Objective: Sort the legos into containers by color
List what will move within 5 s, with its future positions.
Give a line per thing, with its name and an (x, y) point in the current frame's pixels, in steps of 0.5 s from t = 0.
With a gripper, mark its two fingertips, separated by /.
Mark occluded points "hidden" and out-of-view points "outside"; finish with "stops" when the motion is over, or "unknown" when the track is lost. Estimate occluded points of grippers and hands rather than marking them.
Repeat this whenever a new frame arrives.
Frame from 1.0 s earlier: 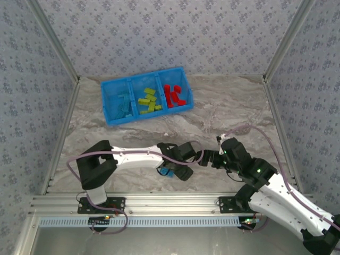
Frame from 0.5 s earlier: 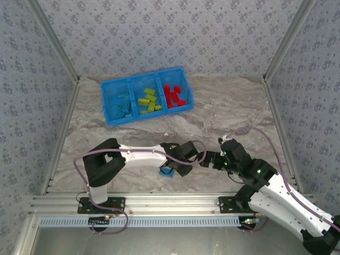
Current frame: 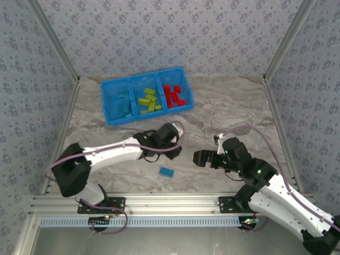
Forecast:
blue lego brick: (166, 172) (166, 172) (166, 172) (166, 172) (166, 172) (166, 169) (165, 164) (146, 131) (123, 110) (117, 110) (118, 110)
robot's left gripper: (174, 146)/(178, 149) (141, 91)/(147, 92) (139, 85)/(146, 87) (143, 98)/(152, 100) (145, 136)/(154, 147) (135, 147)/(145, 167) (131, 146)/(143, 166) (101, 132)/(122, 139) (83, 132)/(105, 129) stops
robot's right gripper: (194, 156)/(209, 156) (194, 154)/(208, 154) (196, 154)/(211, 155) (197, 154)/(212, 155) (176, 165)/(192, 157) (165, 179)/(176, 166) (169, 176)/(172, 172) (158, 137)/(162, 134) (122, 114)/(126, 112) (116, 116)/(124, 111) (123, 117)/(131, 111)

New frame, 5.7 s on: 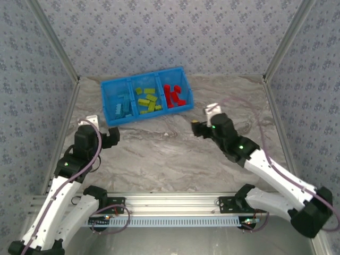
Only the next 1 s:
robot's left gripper: (92, 132)/(114, 128) (98, 133)/(118, 131) (101, 126)/(121, 126)
robot's right gripper: (194, 121)/(213, 116) (231, 129)/(251, 131) (231, 124)/(249, 126)

